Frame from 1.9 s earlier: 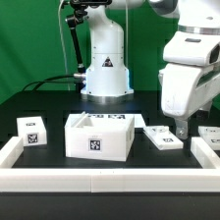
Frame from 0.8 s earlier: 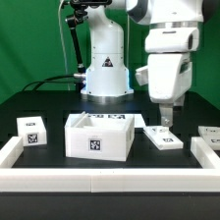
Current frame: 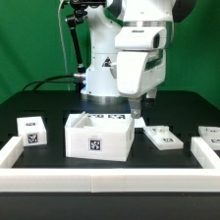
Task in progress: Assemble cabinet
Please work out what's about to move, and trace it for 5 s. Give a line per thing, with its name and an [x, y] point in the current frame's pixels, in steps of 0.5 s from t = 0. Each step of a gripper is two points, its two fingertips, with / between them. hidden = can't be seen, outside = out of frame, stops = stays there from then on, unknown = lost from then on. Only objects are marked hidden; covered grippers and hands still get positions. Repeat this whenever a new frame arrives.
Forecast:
white cabinet body: [100, 136] [100, 136] [100, 136] [100, 136] [100, 136] [100, 136] [100, 136] [100, 135] [106, 138] [116, 144] [126, 150]
gripper: [137, 117]/[148, 107] [129, 117]/[140, 107] [125, 115]/[128, 104] [117, 117]/[122, 105] [117, 121]/[122, 109] [118, 130]/[123, 117] [118, 132]/[122, 121] [120, 127]/[120, 126] [120, 127]/[120, 126] [129, 134]/[129, 133] [140, 141]/[140, 140]

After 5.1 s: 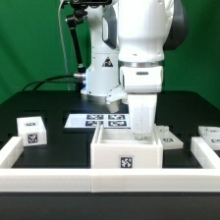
white cabinet body: [126, 151] [139, 153] [160, 155] [170, 155] [173, 155] stops
gripper: [140, 141]/[140, 140] [150, 144]/[150, 143] [168, 145]/[167, 144] [180, 145]/[179, 144] [180, 147]/[178, 142] [178, 130]/[175, 119] [196, 117]/[196, 108] [212, 124]/[210, 113] [215, 130]/[211, 119] [214, 140]/[210, 127] [215, 138]/[212, 129]

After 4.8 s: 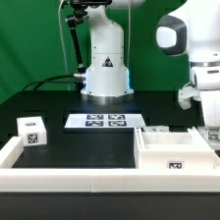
white cabinet door with handle: [214, 137] [214, 138] [214, 138] [198, 127] [186, 120] [181, 121] [171, 123] [170, 122] [171, 120] [172, 119] [174, 120]
gripper: [215, 140]/[212, 127] [214, 135]/[213, 132] [213, 134]/[212, 133] [203, 116]/[202, 115] [185, 115]/[185, 115] [177, 117]/[177, 116] [168, 118]/[168, 118] [168, 117]/[167, 116] [169, 116]/[169, 115] stops

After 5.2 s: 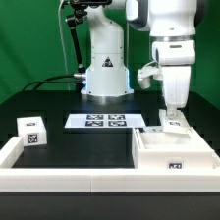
white cabinet door with handle: [174, 121] [175, 122] [178, 128] [180, 132] [181, 135] [182, 138] [183, 141] stops
gripper: [172, 117]/[171, 116] [172, 117]/[172, 116] [176, 124]/[176, 123] [176, 127]/[176, 126] [178, 130]/[177, 128] [180, 136]/[179, 135] [179, 136]/[178, 134] [177, 123]/[175, 115] [167, 107]/[167, 96] [171, 110]/[162, 101] [172, 113]/[159, 105]

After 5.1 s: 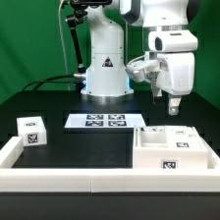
white cabinet door with handle: [164, 137] [164, 137] [164, 137] [164, 137] [164, 137] [163, 137] [162, 136] [160, 133] [156, 127] [151, 120] [147, 118]
gripper: [172, 113]/[159, 105] [177, 116]/[159, 108] [178, 124]/[159, 114] [174, 130]/[157, 119] [170, 136]/[154, 124] [166, 134]/[157, 126] [162, 131]/[161, 130] [160, 126]/[159, 125] [154, 115]/[154, 114] [152, 113]/[151, 112] [148, 113]/[147, 112]

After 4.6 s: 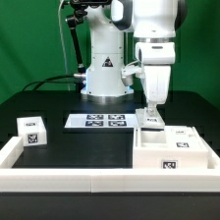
white cabinet body: [169, 154] [169, 154] [170, 154] [170, 155] [170, 155] [170, 155] [170, 155] [171, 155] [172, 155] [172, 155] [174, 155]
white cabinet door with handle: [182, 140] [182, 140] [183, 140] [183, 141] [183, 141] [183, 141] [183, 141] [183, 141] [185, 141] [185, 141] [187, 141]
white cabinet door with handle: [150, 118] [146, 119] [146, 120] [146, 121] [147, 121] [146, 122] [146, 122] [146, 122] [148, 123] [148, 124] [152, 129]
gripper: [151, 113]/[150, 112] [147, 113]/[147, 112] [148, 116]/[148, 115] [149, 116]/[149, 116] [148, 115]/[148, 114] [147, 116]/[147, 115] [147, 116]/[147, 115] [146, 117]/[146, 116] [148, 118]/[148, 117] [148, 118]/[148, 117] [153, 123]/[153, 121]

